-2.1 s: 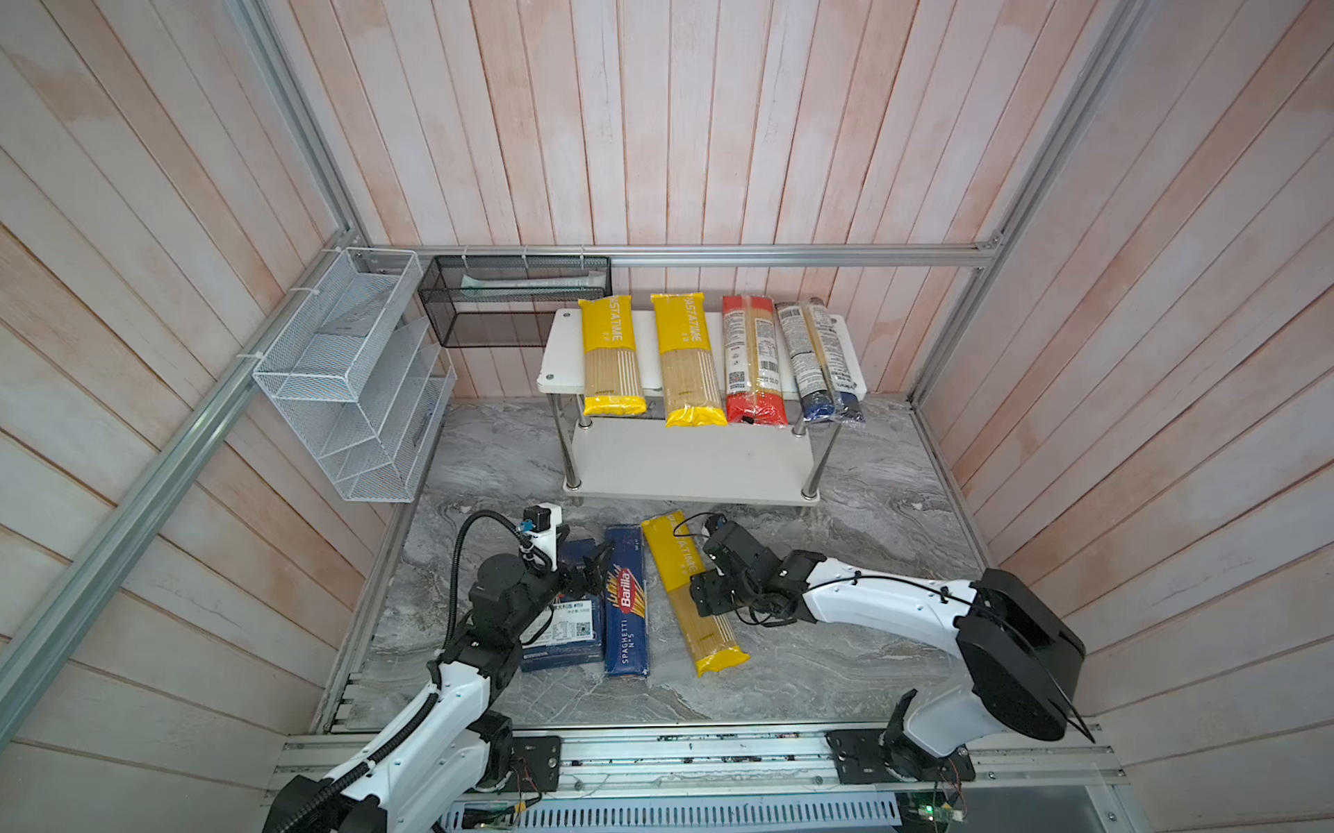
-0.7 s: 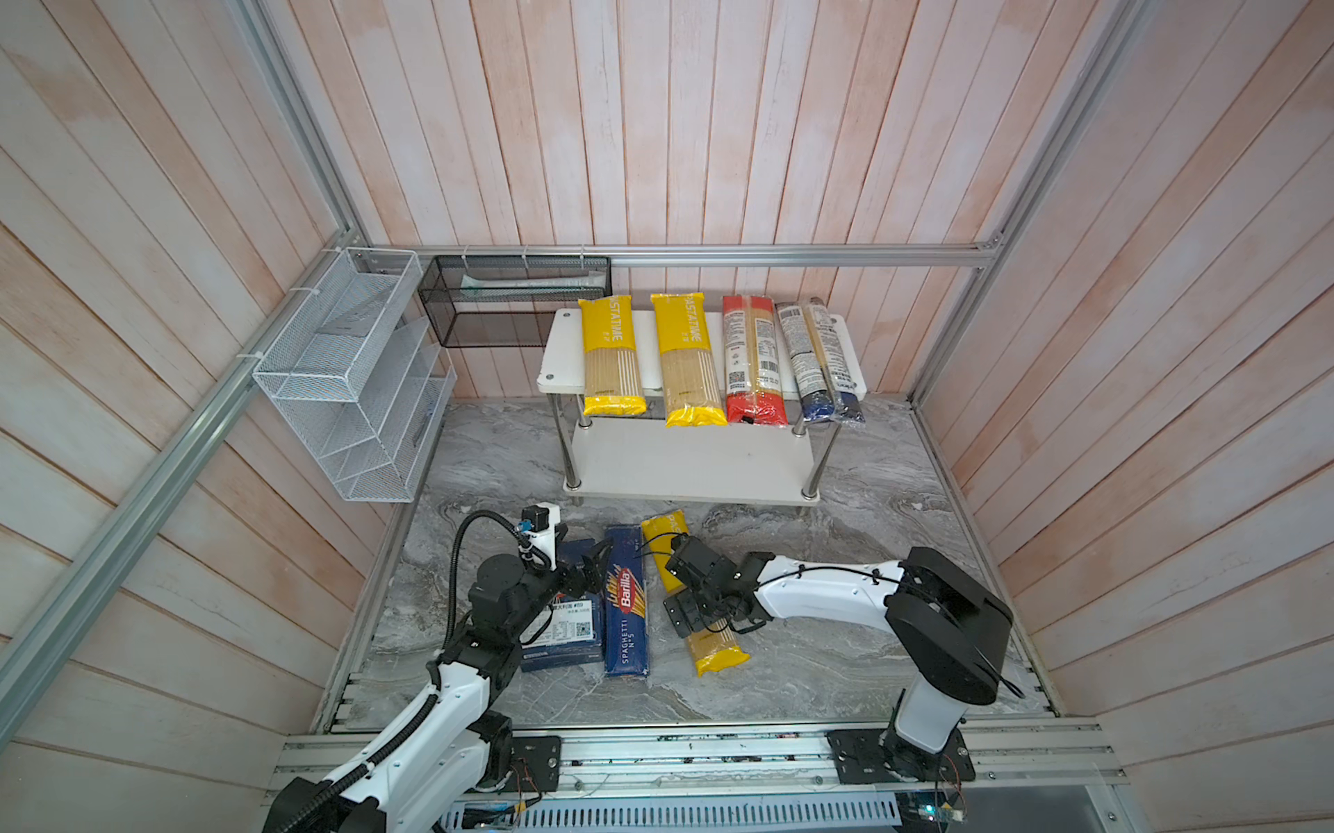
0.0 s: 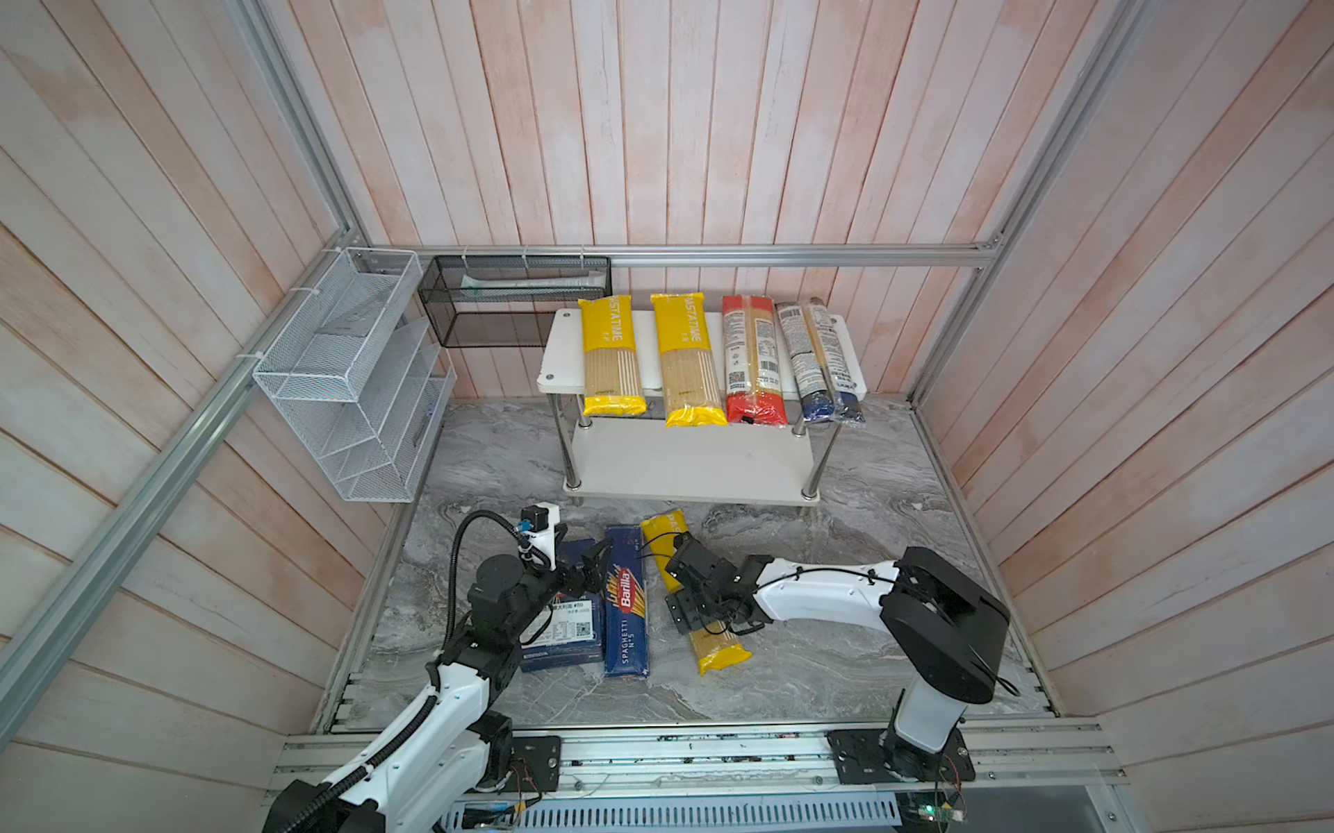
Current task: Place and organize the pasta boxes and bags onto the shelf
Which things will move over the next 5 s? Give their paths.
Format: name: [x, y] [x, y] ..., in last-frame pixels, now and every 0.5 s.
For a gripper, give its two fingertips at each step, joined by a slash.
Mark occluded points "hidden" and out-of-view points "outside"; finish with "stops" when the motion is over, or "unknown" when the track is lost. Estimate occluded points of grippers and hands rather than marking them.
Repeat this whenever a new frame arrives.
yellow spaghetti bag: [694, 591] [696, 589] [700, 594] [706, 594] [716, 586] [725, 573] [737, 557] [745, 549] [755, 541] [764, 527] [773, 510]
robot's right gripper: [676, 611]/[716, 592] [682, 607]/[711, 594] [691, 607]/[714, 599] [701, 605]/[715, 600] [715, 595]/[725, 592] [724, 582]/[734, 579] [736, 566]/[746, 564] [745, 558]/[755, 556] [756, 550]/[766, 549] [767, 537]/[778, 537] [778, 526]/[789, 526]

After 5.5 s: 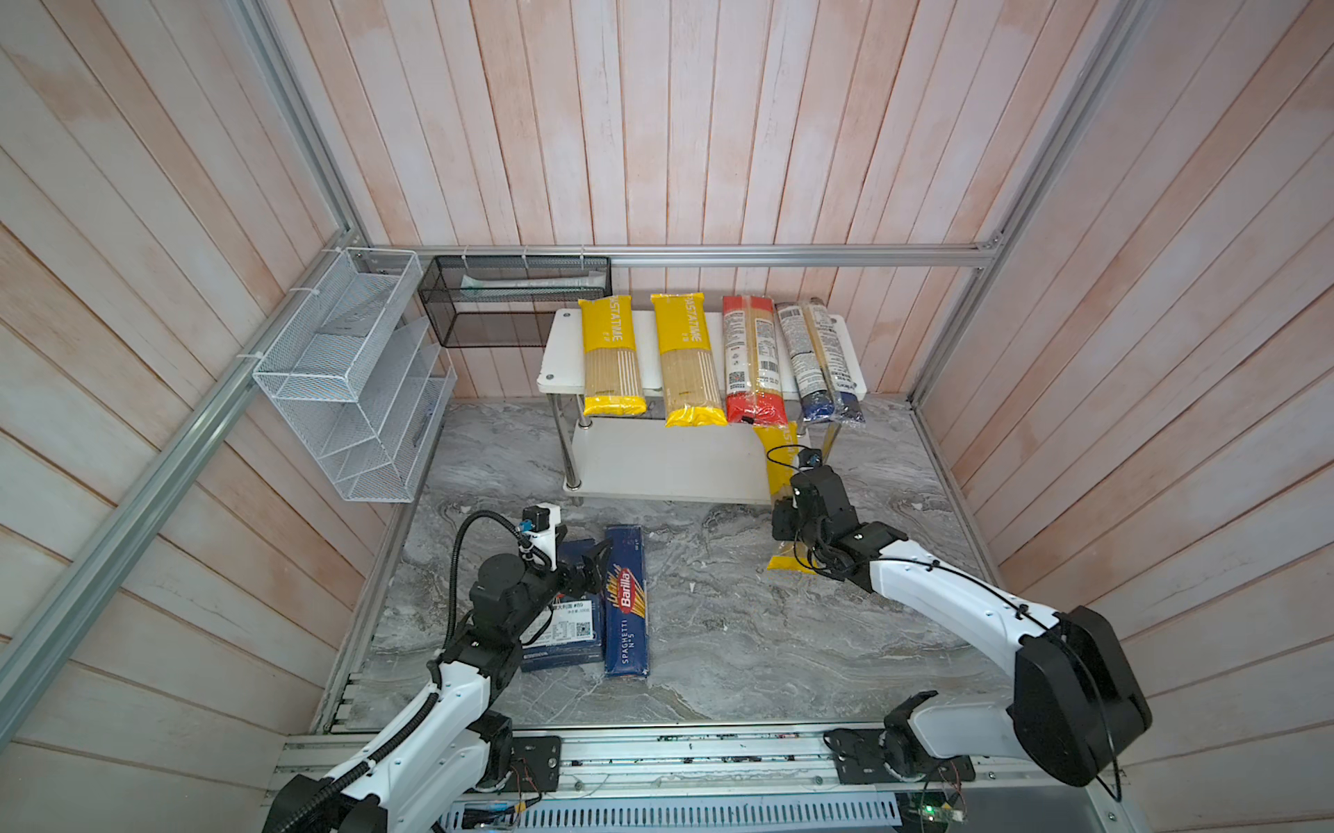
yellow spaghetti bag: [782, 494] [782, 484] [783, 474] [782, 464] stops
robot's right gripper: [781, 504]/[791, 505] [781, 498]/[791, 498] [782, 490]/[792, 491] [776, 478]/[789, 479] [766, 458]/[789, 460] [763, 489]/[789, 490] [770, 537]/[795, 538] [764, 551]/[788, 553] [762, 547]/[785, 550] [761, 546]/[783, 549] [755, 537]/[777, 540]

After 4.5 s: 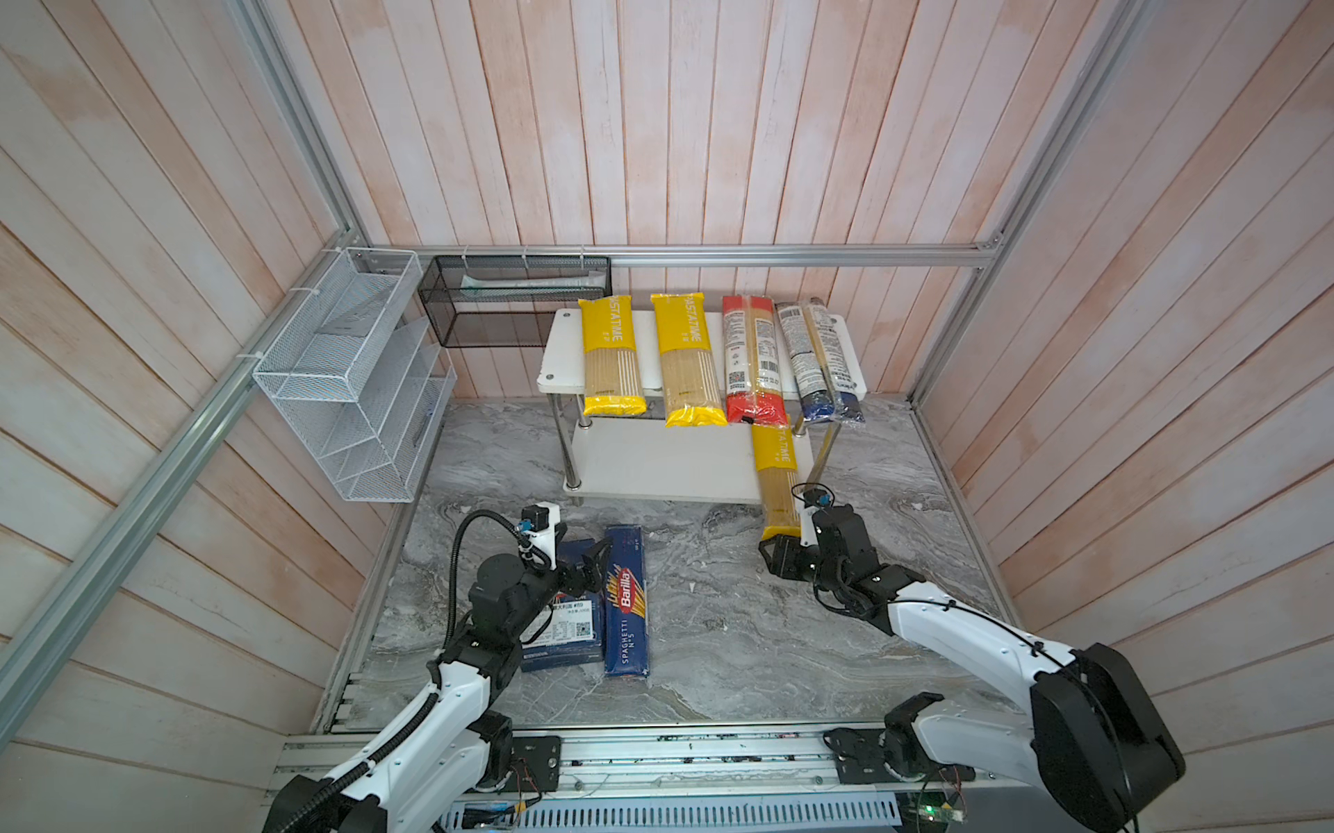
robot's left gripper: [567, 526]/[611, 539] [567, 525]/[612, 539] [566, 525]/[611, 538] [566, 525]/[611, 538] [558, 521]/[604, 534] [531, 525]/[580, 527] [534, 544]/[582, 548] stops
robot's right gripper: [761, 546]/[783, 549] [755, 537]/[777, 540] [752, 529]/[775, 531] [752, 521]/[775, 524] [720, 536]/[746, 532] [682, 581]/[709, 569] [647, 595]/[679, 581] [633, 594]/[662, 581] [630, 598]/[661, 585] [622, 595]/[654, 582] [644, 590]/[678, 577]

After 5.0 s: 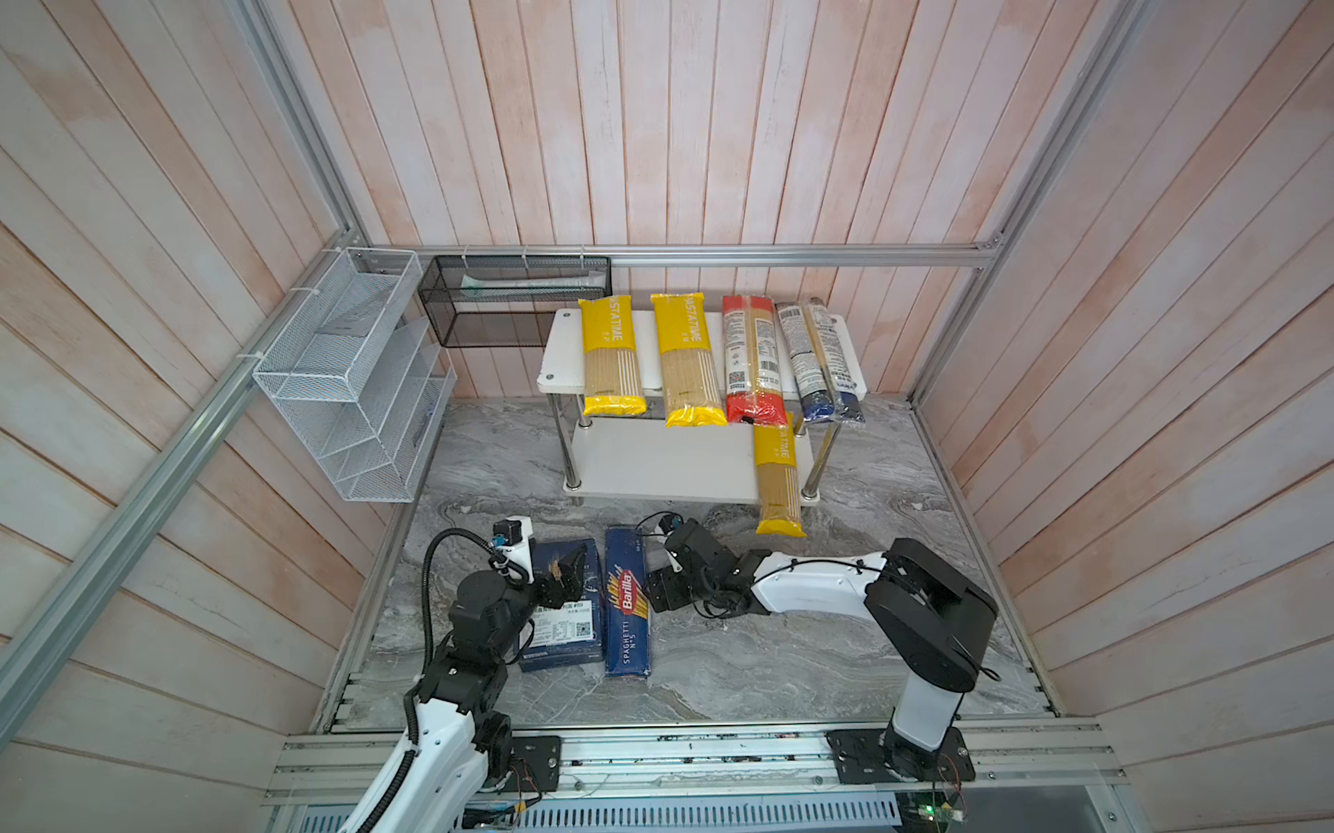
robot's right gripper: [644, 590]/[678, 577] [617, 622]/[652, 602] [612, 660]/[651, 639] [603, 668]/[645, 648] [624, 667]/[667, 650] [641, 652]/[684, 628] [623, 656]/[670, 629] [629, 653]/[675, 628] [625, 639]/[669, 618] [631, 636]/[666, 620] [646, 634]/[674, 622]

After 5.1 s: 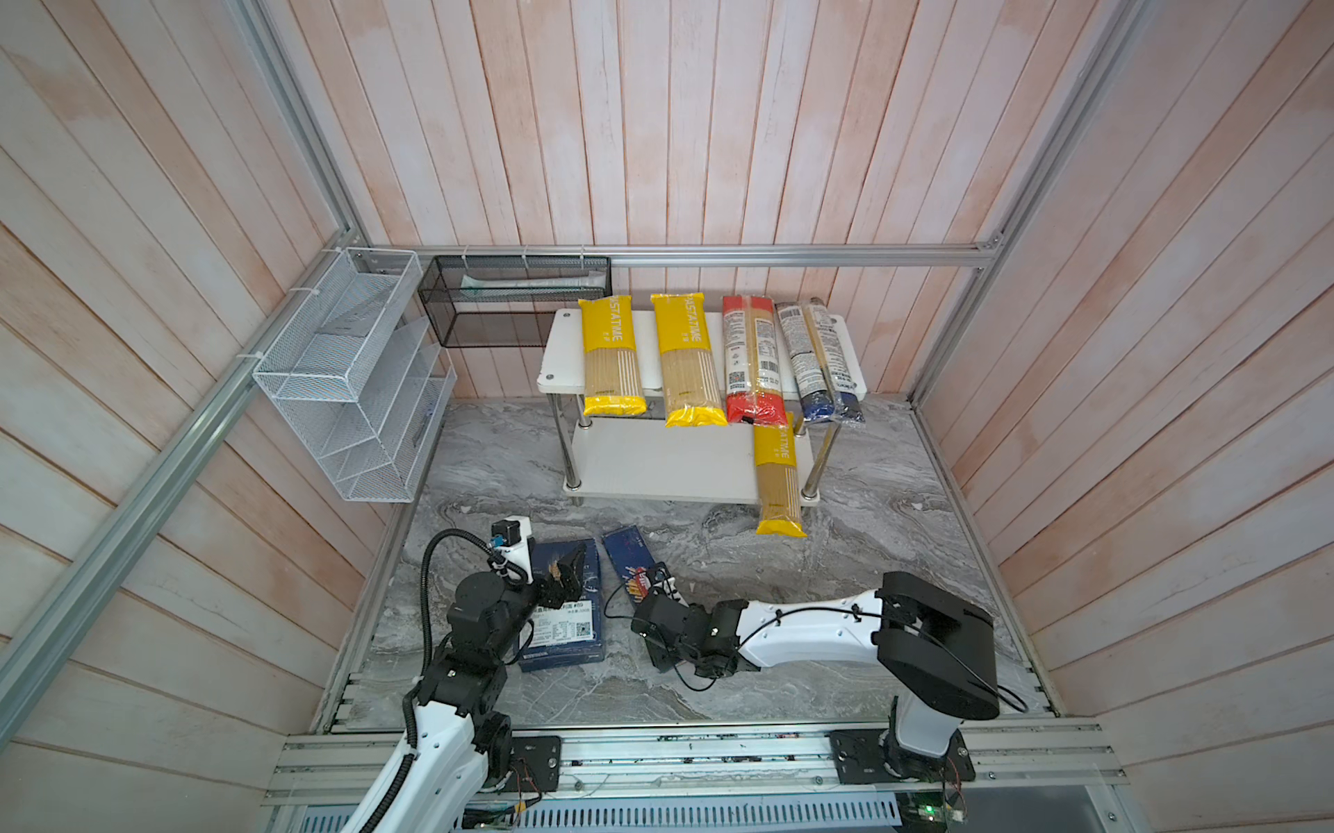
narrow blue Barilla spaghetti pack: [648, 598] [667, 596] [678, 587] [685, 591] [691, 600] [692, 602] [692, 602] [692, 602] [693, 600] [697, 595] [706, 574]
robot's right gripper: [649, 634]/[676, 622] [665, 627]/[689, 617] [677, 614]/[697, 607] [694, 623]/[713, 617] [679, 630]/[719, 618] [660, 619]/[707, 601] [668, 624]/[714, 604] [677, 622]/[720, 604] [679, 617]/[712, 604] [689, 608]/[711, 600] [696, 586]/[717, 580]

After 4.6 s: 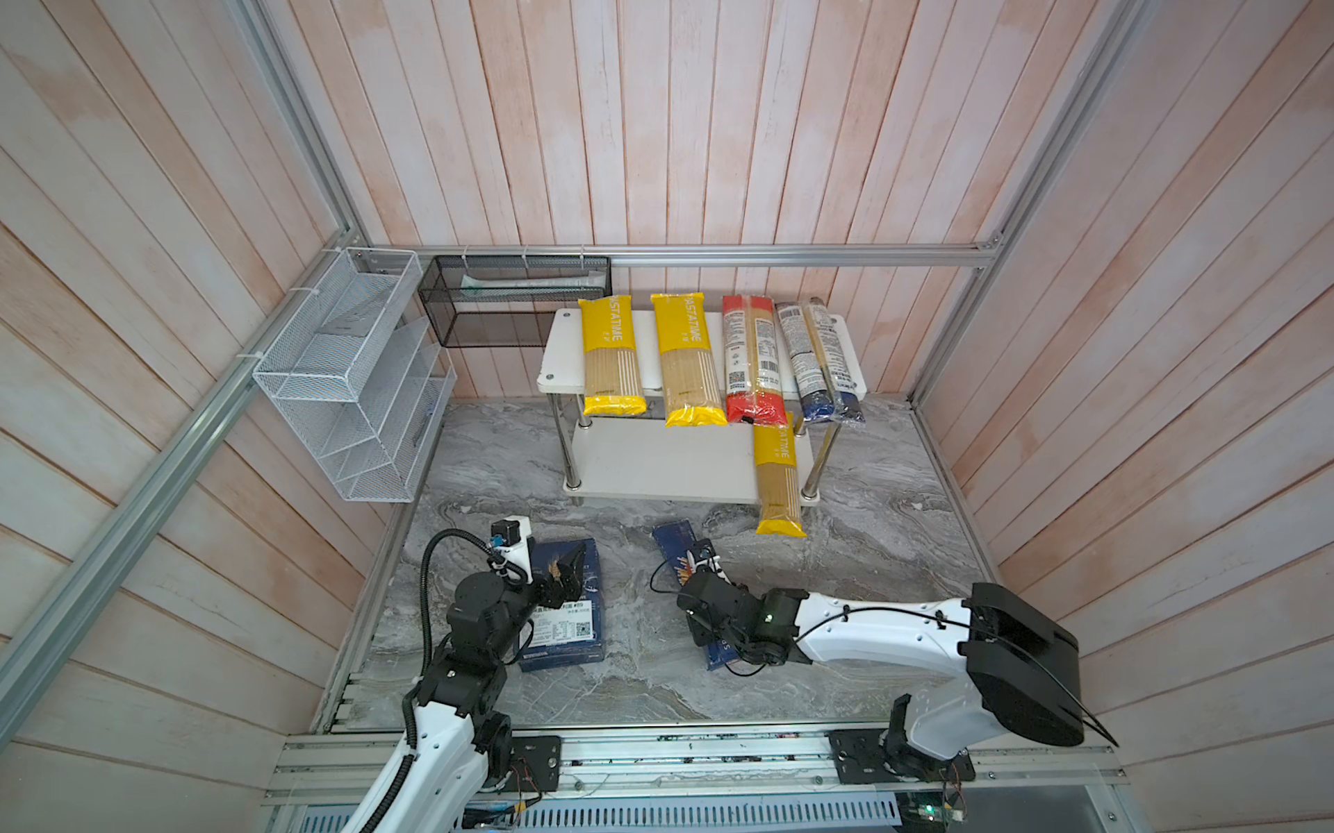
narrow blue Barilla spaghetti pack: [698, 594] [709, 566] [730, 541] [737, 509] [736, 477] [740, 464] [732, 456] stops
robot's right gripper: [690, 604]/[711, 596] [700, 579]/[720, 573] [724, 553]/[742, 549] [729, 513]/[746, 511] [723, 487]/[739, 486] [731, 478]/[746, 478] [720, 468]/[735, 468] [718, 466]/[734, 467] [713, 455]/[736, 458] [718, 448]/[743, 451] [714, 479]/[740, 478]

